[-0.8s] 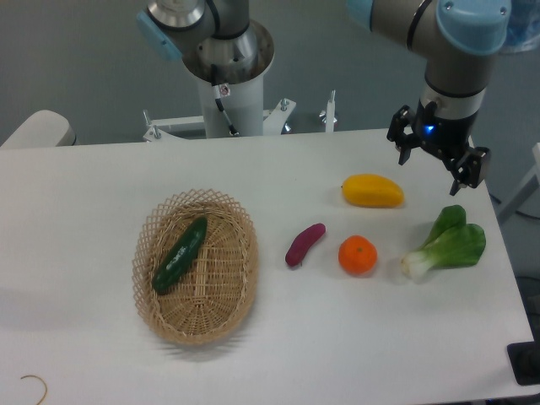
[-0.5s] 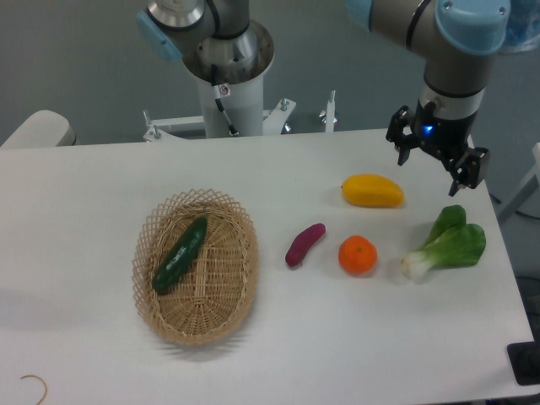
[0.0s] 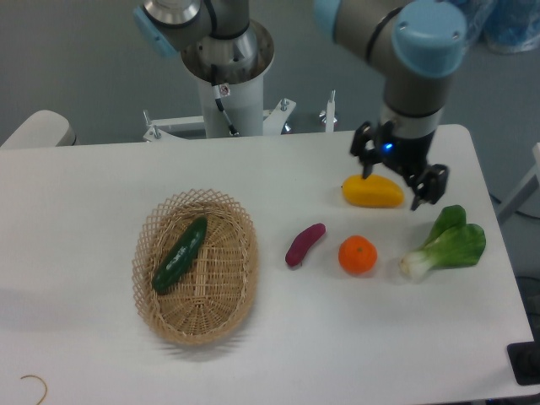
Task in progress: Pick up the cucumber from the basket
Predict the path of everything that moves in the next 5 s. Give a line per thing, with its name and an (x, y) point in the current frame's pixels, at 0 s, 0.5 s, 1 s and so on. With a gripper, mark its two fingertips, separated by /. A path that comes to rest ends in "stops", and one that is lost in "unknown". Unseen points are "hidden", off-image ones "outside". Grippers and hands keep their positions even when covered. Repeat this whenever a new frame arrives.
green cucumber: (180, 255) (180, 255) (180, 255) (180, 255) (180, 255) (180, 255) (180, 255) (182, 256) (214, 262) (245, 268) (301, 261)
gripper: (419, 203)/(375, 172) (331, 218)/(284, 198) (262, 207)/(219, 189) (217, 227)/(177, 207) (209, 245)/(171, 224) (207, 254)/(170, 232) (210, 255)/(174, 234) (202, 252)/(183, 242) (200, 252)/(185, 244) (213, 265)/(197, 257) (340, 248)/(321, 240)

